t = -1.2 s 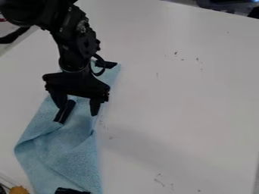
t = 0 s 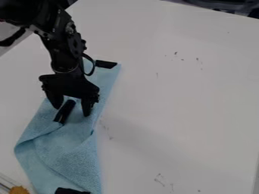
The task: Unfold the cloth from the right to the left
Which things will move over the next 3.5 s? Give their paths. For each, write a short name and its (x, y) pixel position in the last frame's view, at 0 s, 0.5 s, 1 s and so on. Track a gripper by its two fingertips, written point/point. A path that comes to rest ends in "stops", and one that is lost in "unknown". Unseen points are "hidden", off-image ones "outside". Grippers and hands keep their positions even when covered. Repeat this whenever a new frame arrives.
light blue cloth: (70, 132) (70, 132) (71, 132) (68, 130) (62, 126) (53, 121) (49, 120) (45, 119)
black robot gripper: (58, 109)/(86, 116) (62, 113)/(79, 117) (67, 116)/(72, 117) (56, 104)/(60, 105) (33, 93)/(37, 94) (9, 96)/(14, 96) (5, 98)/(9, 98) (1, 94)/(1, 95)

